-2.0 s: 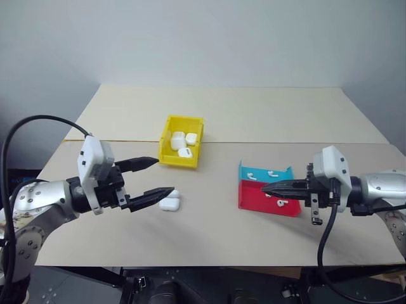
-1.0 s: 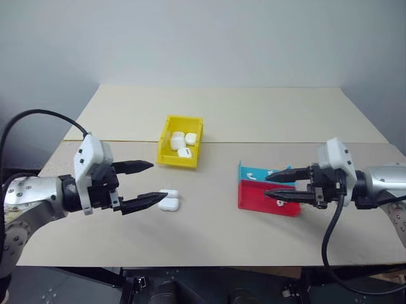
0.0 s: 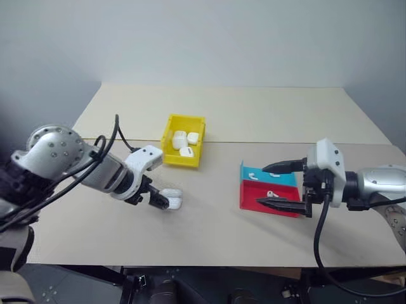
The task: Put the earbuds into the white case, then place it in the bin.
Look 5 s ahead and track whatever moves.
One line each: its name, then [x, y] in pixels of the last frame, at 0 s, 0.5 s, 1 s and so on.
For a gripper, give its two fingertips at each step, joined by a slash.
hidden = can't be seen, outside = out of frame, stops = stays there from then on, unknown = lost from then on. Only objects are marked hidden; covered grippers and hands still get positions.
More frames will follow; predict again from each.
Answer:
left gripper: [154, 187]/[169, 206] [163, 187]/[176, 204] [165, 189]/[177, 205] [164, 195]/[174, 208] [162, 204]/[168, 212] [159, 212]/[163, 217] [158, 205]/[161, 209] [157, 196]/[160, 200] [159, 192]/[162, 196] [174, 177]/[177, 179] [180, 153]/[184, 158]
right gripper: [261, 170]/[256, 200] [261, 171]/[255, 201] [261, 172]/[255, 202] [261, 172]/[255, 201] [262, 171]/[256, 201] [262, 171]/[257, 201] [261, 172]/[256, 202] [260, 174]/[255, 204] [259, 175]/[254, 206] stops

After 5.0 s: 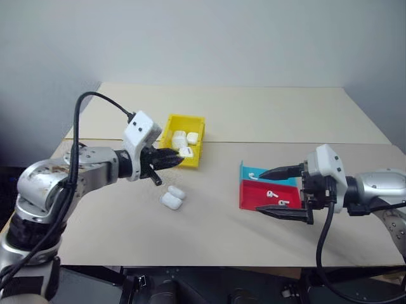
white earbud charging case: [174, 198] [174, 198] [174, 198] [174, 198] [175, 198] [175, 194] [173, 175] [175, 144] [219, 151] [247, 160] [251, 161]
left gripper: [180, 153]/[184, 158] [176, 157]/[193, 178] [168, 162]/[185, 182] [165, 172]/[180, 192] [168, 187]/[183, 205] [170, 189]/[185, 206] [167, 174]/[184, 185] [171, 148]/[188, 153] [217, 150]/[232, 169] [247, 156]/[260, 181] [251, 157]/[265, 182]
right gripper: [258, 177]/[255, 208] [258, 178]/[255, 210] [258, 175]/[254, 207] [258, 174]/[253, 205] [257, 174]/[253, 205] [256, 174]/[252, 206] [256, 176]/[252, 207] [256, 176]/[252, 206] [273, 172]/[268, 200] [285, 174]/[280, 200] [285, 181]/[281, 204]

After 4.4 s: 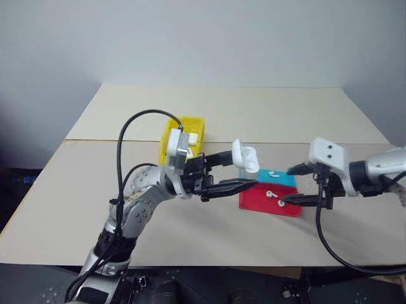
white earbud charging case: [246, 160] [250, 161] [254, 162] [258, 163] [257, 161] [254, 160] [256, 158] [256, 159] [254, 161] [247, 158] [240, 155]
white earbud: [283, 203] [283, 203] [283, 203] [283, 203] [283, 203] [279, 180] [273, 146] [267, 139] [261, 147] [251, 149] [242, 147]
left gripper: [246, 156]/[259, 181] [250, 156]/[264, 182] [254, 157]/[269, 183] [258, 158]/[273, 184] [256, 156]/[273, 183] [253, 155]/[268, 182] [255, 154]/[269, 181] [256, 155]/[268, 182] [254, 157]/[265, 184] [247, 154]/[260, 180] [239, 151]/[253, 176]
right gripper: [285, 173]/[280, 199] [285, 180]/[281, 203] [285, 186]/[282, 207] [285, 193]/[283, 211] [283, 200]/[282, 207] [278, 177]/[275, 185] [269, 144]/[265, 152] [263, 137]/[258, 145] [266, 143]/[260, 155] [273, 140]/[267, 159] [273, 154]/[270, 170]

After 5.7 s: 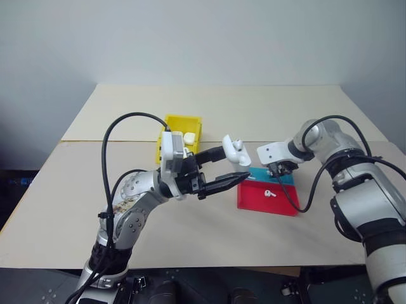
white earbud charging case: [237, 153] [238, 154] [239, 154] [235, 153] [232, 149] [233, 149] [235, 152] [237, 166] [242, 186] [246, 188] [249, 185]
white earbud: [238, 145] [239, 146] [239, 146] [235, 145] [233, 141] [234, 140] [236, 144] [239, 158] [244, 178] [248, 180] [251, 176]
white earbud: [252, 176] [252, 176] hidden [252, 176] [252, 176] hidden hidden hidden [268, 172] [261, 178] [258, 179]
left gripper: [236, 149]/[251, 173] [237, 150]/[252, 174] [237, 151]/[253, 175] [233, 150]/[249, 175] [231, 146]/[246, 170] [232, 146]/[248, 169] [234, 150]/[250, 173] [236, 162]/[249, 186] [241, 180]/[251, 206] [245, 181]/[255, 208] [249, 177]/[259, 205]
right gripper: [270, 165]/[268, 177] [269, 168]/[269, 176] [268, 168]/[267, 173] [259, 164]/[256, 171] [249, 164]/[246, 176] [249, 168]/[246, 178] [250, 171]/[248, 175] [255, 160]/[253, 164] [262, 161]/[260, 169] [258, 173]/[256, 183] [255, 173]/[253, 183]

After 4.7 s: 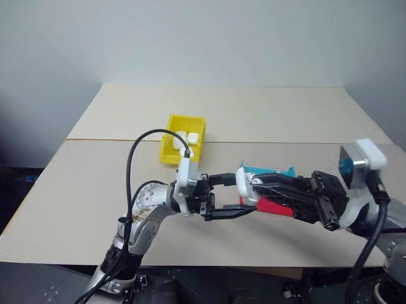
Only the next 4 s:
white earbud charging case: [247, 187] [251, 183] [249, 184] [247, 179] [246, 177] [232, 158] [218, 139] [186, 132] [178, 136]
white earbud: [249, 179] [252, 174] [251, 175] [249, 172] [247, 170] hidden hidden hidden hidden
left gripper: [247, 179]/[257, 208] [250, 175]/[261, 204] [249, 177]/[259, 205] [246, 174]/[254, 200] [244, 172]/[253, 194] [228, 154]/[240, 173] [211, 136]/[228, 151] [180, 126]/[198, 131] [164, 132]/[183, 148]
right gripper: [254, 177]/[252, 187] [256, 170]/[254, 180] [251, 177]/[248, 187] [256, 175]/[254, 201] [233, 145]/[232, 148] [247, 133]/[246, 136] [262, 121]/[261, 123] [263, 150]/[262, 152] [262, 162]/[261, 163]

